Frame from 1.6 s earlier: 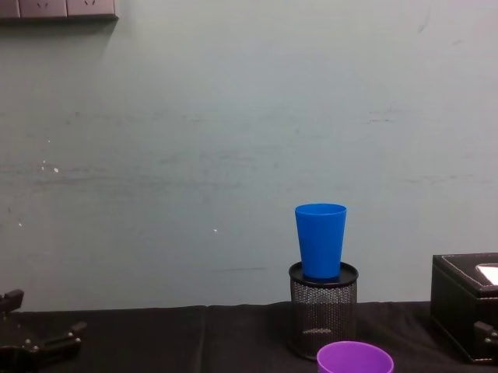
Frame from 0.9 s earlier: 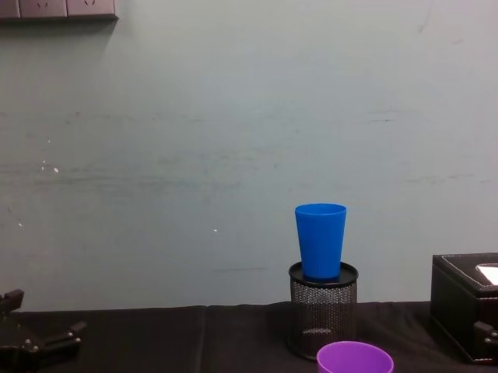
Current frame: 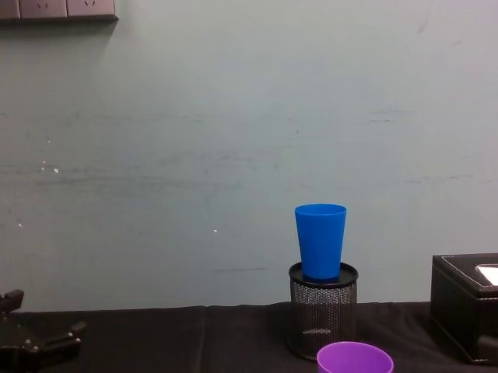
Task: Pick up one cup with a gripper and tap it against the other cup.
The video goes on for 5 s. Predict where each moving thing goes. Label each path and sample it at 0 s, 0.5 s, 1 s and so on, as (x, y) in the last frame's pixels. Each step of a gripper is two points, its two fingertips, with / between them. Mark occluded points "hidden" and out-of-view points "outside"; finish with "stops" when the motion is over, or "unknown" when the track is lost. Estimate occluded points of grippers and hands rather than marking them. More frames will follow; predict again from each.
purple cup: (355, 367) (355, 367) (355, 367) (353, 367) (352, 367) (350, 367) (352, 337) (355, 301) (358, 264) (358, 254) (358, 254)
robot's right gripper: outside/(479, 348) outside/(417, 367) outside/(383, 351) outside/(362, 343) outside/(357, 349) outside/(353, 351) (316, 364)/(353, 336) (326, 262)/(362, 245) (322, 233)/(357, 220) (320, 229)/(355, 216) (320, 229)/(356, 216)

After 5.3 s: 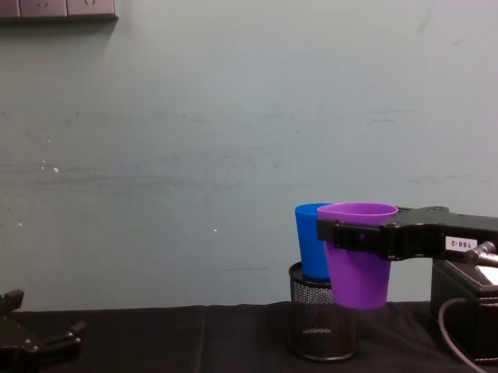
purple cup: (358, 254) (358, 254) (358, 254) (358, 254) (358, 254) (358, 254) (358, 254) (358, 254) (359, 254) (358, 265) (346, 264)
robot's right gripper: (320, 229)/(356, 216) (320, 229)/(356, 216) (320, 229)/(356, 216) (320, 229)/(356, 216) (320, 229)/(356, 216) (320, 229)/(356, 216) (320, 229)/(356, 216) (320, 229)/(356, 216) (320, 229)/(356, 216) (325, 241)/(360, 232) (312, 241)/(346, 231)

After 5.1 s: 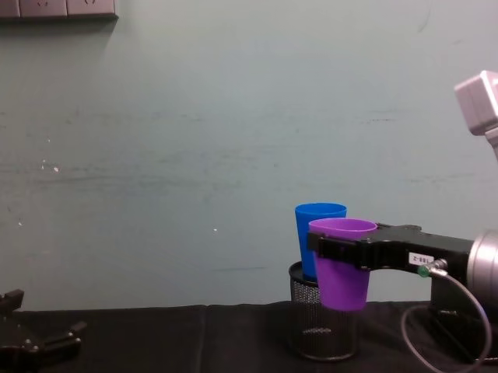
purple cup: (343, 263) (339, 251) (335, 239) (333, 231) (331, 226) (330, 223) stops
robot's right gripper: (310, 240)/(344, 229) (307, 227)/(340, 218) (306, 217)/(339, 210) (305, 209)/(338, 203) (303, 204)/(336, 198) (302, 201)/(334, 195) stops

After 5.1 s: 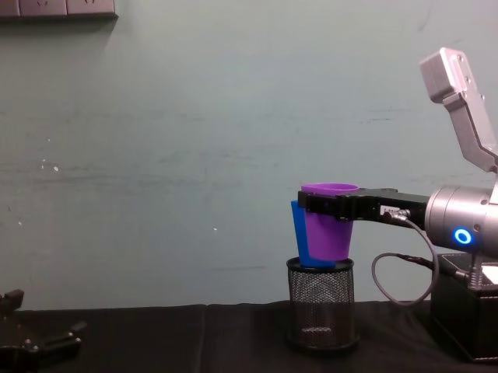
purple cup: (329, 221) (329, 221) (329, 221) (329, 221) (329, 221) (329, 221) (329, 221) (325, 222) (334, 240) (352, 283) (360, 315)
robot's right gripper: (301, 199)/(334, 194) (301, 199)/(334, 194) (301, 199)/(333, 194) (301, 199)/(334, 194) (301, 199)/(334, 194) (301, 199)/(334, 194) (301, 199)/(334, 194) (296, 201)/(329, 195) (302, 218)/(336, 209) (315, 257)/(352, 243) (332, 317)/(373, 299)

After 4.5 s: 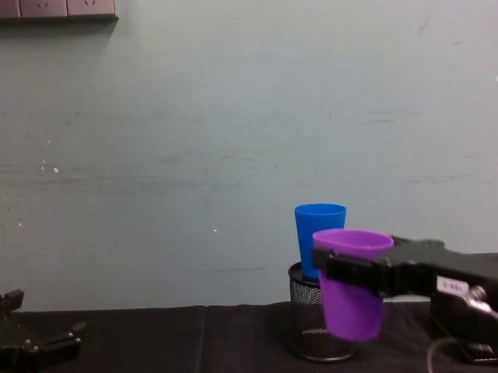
purple cup: (352, 283) (360, 315) (367, 348) (366, 362) (359, 365) stops
robot's right gripper: (315, 257)/(352, 243) (332, 317)/(373, 299) (331, 356)/(372, 334) (326, 367)/(368, 345) (320, 370)/(361, 348) (321, 368)/(362, 347) (315, 371)/(368, 345) outside/(371, 345) (324, 281)/(382, 260) (400, 250)/(463, 240) (428, 277)/(494, 269)

